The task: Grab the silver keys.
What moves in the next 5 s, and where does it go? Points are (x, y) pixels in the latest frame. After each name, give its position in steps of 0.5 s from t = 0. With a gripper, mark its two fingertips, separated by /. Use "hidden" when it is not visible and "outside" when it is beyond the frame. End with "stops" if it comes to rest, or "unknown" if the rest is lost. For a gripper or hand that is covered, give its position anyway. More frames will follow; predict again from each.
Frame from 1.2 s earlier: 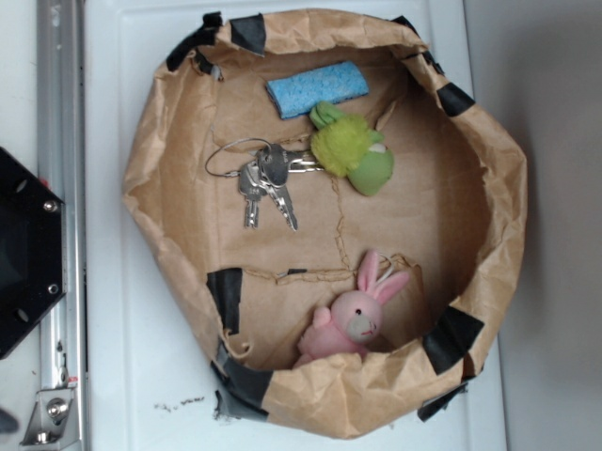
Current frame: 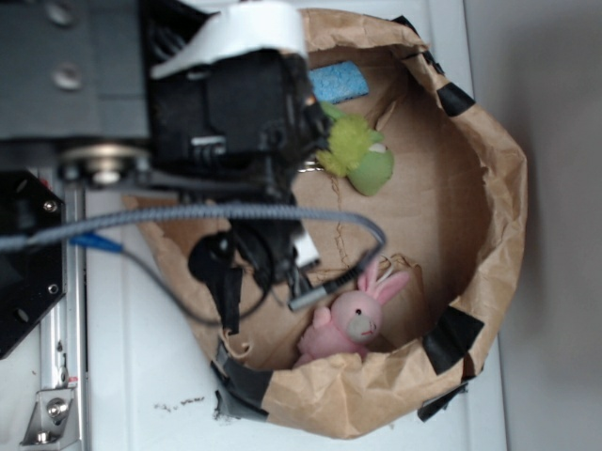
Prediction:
robot's right gripper: (237, 140)/(287, 240) (233, 148)/(277, 230) (234, 148)/(277, 230) (219, 124)/(253, 207) (195, 113)/(221, 197) (223, 122)/(252, 200) (241, 118)/(277, 195) (261, 114)/(291, 189) (241, 106)/(267, 183) (235, 101)/(259, 177) (241, 129)/(259, 191)

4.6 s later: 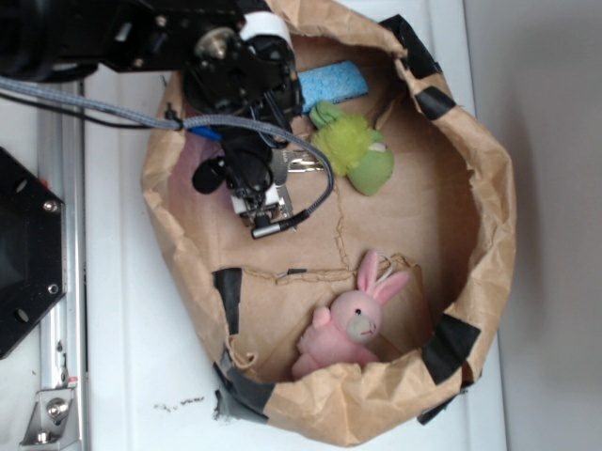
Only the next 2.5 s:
robot's right gripper: (234, 107)/(258, 182) (242, 134)/(258, 189) (230, 156)/(237, 181) (231, 157)/(237, 176) (257, 197)/(267, 218) (273, 238)/(283, 262)

